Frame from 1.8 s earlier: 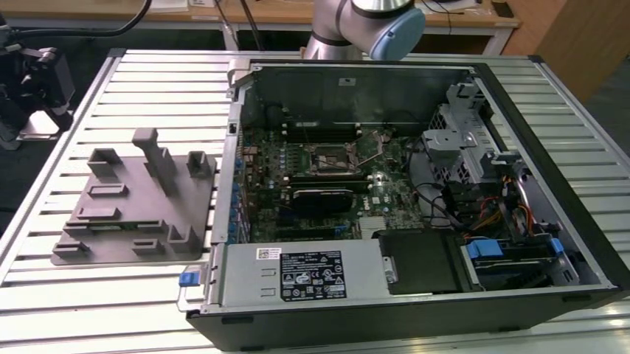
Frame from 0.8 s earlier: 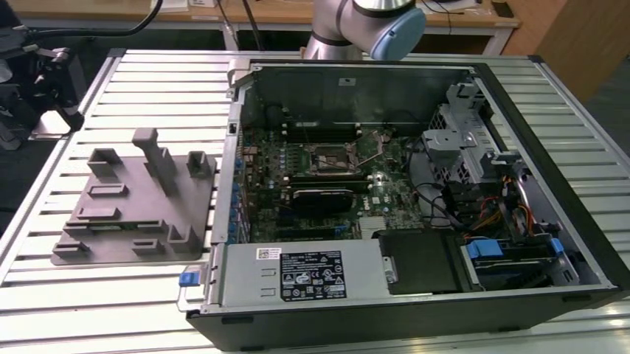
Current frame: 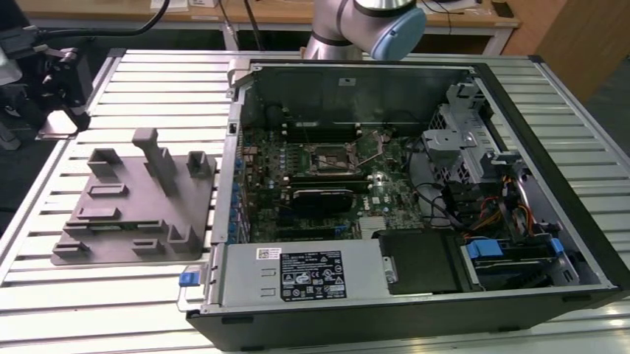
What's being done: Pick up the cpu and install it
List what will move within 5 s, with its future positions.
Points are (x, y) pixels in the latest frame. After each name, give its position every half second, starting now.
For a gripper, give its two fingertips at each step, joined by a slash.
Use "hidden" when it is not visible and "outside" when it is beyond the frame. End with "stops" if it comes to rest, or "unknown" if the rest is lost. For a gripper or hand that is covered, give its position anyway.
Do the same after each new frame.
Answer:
silver square CPU: (58, 124) (62, 124) (67, 124) (71, 124) (71, 123) (70, 122) (69, 121) (72, 121) (79, 121) (89, 120) (102, 119)
gripper: (89, 133)/(53, 133) (93, 133)/(57, 133) (97, 132)/(61, 133) (101, 132)/(65, 133) (101, 132)/(65, 133) (99, 130)/(63, 130) (99, 129)/(63, 130) (102, 129)/(66, 130) (109, 129)/(73, 130) (119, 129)/(83, 130) (131, 129)/(95, 130)

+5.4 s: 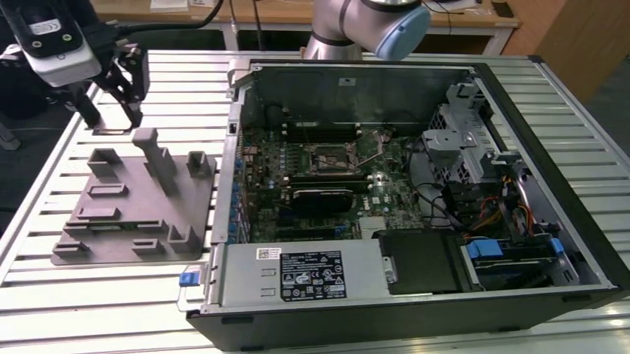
silver square CPU: (112, 119) (124, 119) (136, 118) (148, 118) (161, 118) (162, 116) (163, 113) (164, 111) (173, 111) (182, 111) (191, 111)
gripper: (142, 129)/(106, 129) (152, 129)/(117, 129) (163, 129)/(128, 129) (174, 128)/(139, 129) (186, 128)/(151, 129) (193, 128)/(158, 129) (191, 123)/(156, 124) (191, 121)/(155, 122) (195, 121)/(160, 122) (206, 121)/(171, 122) (217, 121)/(182, 122)

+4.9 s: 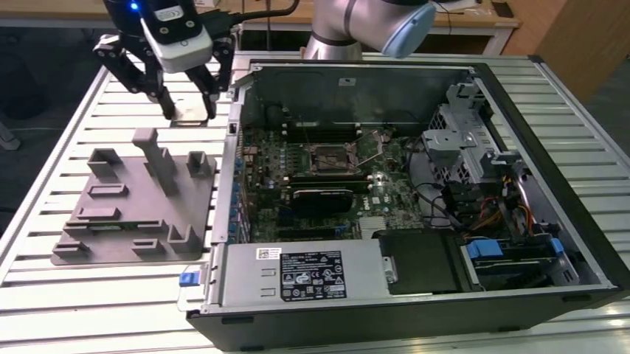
silver square CPU: (189, 111) (201, 111) (212, 111) (223, 111) (232, 111) (244, 111) (256, 110) (268, 110) (279, 110) (290, 110) (304, 110)
gripper: (215, 121)/(180, 122) (225, 121)/(190, 122) (235, 121)/(200, 122) (244, 121)/(210, 122) (254, 121)/(220, 121) (265, 121)/(231, 121) (276, 121)/(242, 121) (286, 120)/(253, 121) (297, 120)/(264, 121) (309, 120)/(276, 121) (322, 120)/(288, 121)

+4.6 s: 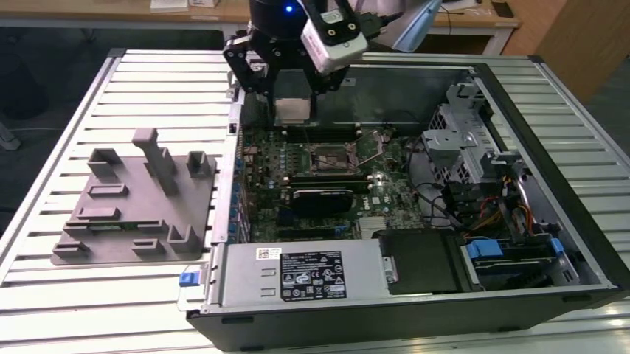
silver square CPU: (292, 110) (307, 110) (318, 112) (326, 114) (332, 120) (337, 125) (341, 129) (345, 133) (350, 137) (354, 142) (356, 145)
gripper: (312, 120)/(278, 121) (324, 120)/(291, 121) (335, 121)/(302, 121) (342, 124)/(309, 125) (348, 129)/(316, 130) (352, 133)/(321, 134) (356, 138)/(326, 138) (359, 142)/(329, 143) (363, 146)/(334, 147) (367, 150)/(338, 151) (368, 153)/(340, 154)

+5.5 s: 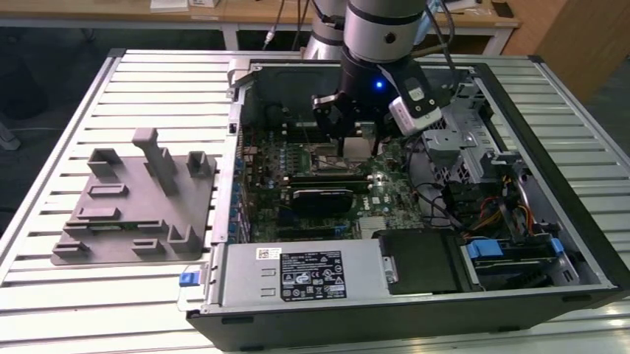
silver square CPU: (357, 148) (356, 150) (355, 150) (353, 148) (351, 146) (348, 145) (345, 144) (341, 143) stops
gripper: (369, 156)/(341, 157) (367, 158)/(340, 158) (366, 158)/(339, 159) (364, 155)/(338, 156) (362, 153)/(336, 153) (359, 151)/(334, 152) (355, 150)/(330, 151) (351, 149)/(326, 150) stops

